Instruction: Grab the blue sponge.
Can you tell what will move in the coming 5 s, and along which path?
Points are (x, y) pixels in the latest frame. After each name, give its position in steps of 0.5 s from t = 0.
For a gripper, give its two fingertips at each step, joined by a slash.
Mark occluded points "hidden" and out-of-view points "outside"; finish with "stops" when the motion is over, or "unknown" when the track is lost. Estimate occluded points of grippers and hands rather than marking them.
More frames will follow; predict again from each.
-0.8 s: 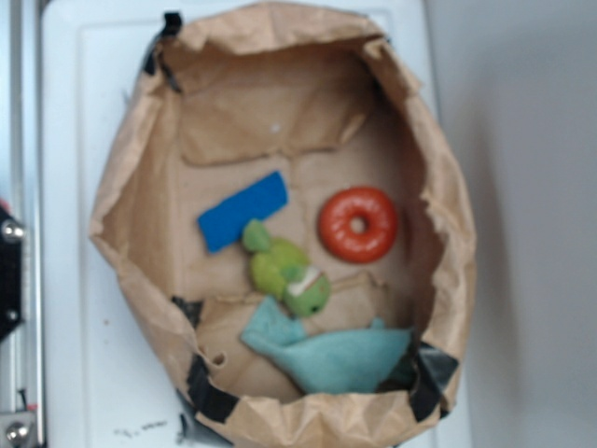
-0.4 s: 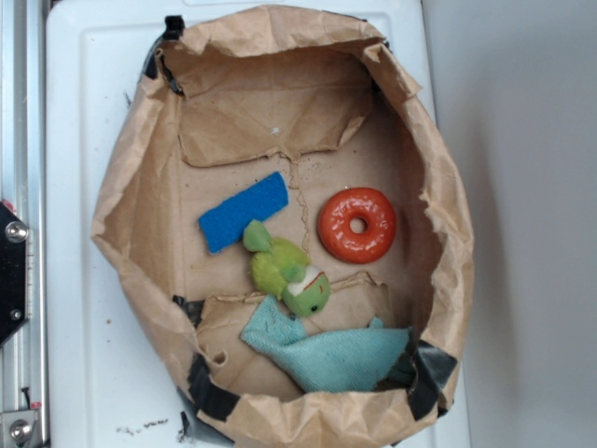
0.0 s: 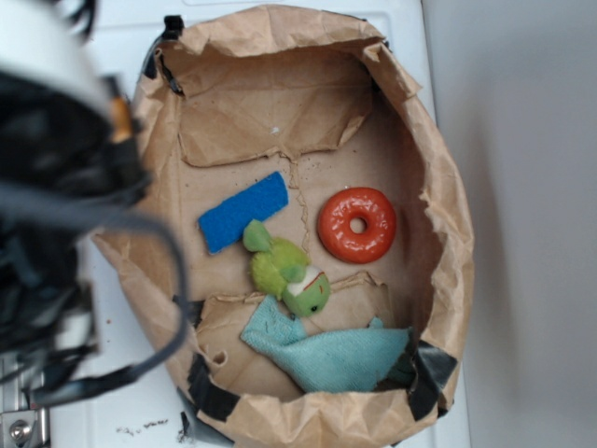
blue sponge: (243, 212) (243, 212) (243, 212) (243, 212) hidden hidden hidden (271, 234) (265, 240) (233, 248) (232, 238)
green plush toy: (286, 271) (286, 271) (286, 271) (286, 271) (286, 271) (286, 271) (303, 270) (321, 269) (325, 270) (325, 259) (326, 255)
black robot gripper: outside (248, 233)/(238, 105) (257, 236)/(250, 114) (243, 273)/(246, 152) (234, 289)/(243, 168) (229, 294)/(244, 174) (256, 286)/(261, 186) (284, 272)/(277, 201) (276, 262)/(268, 218) (242, 273)/(236, 224) (243, 267)/(237, 209)

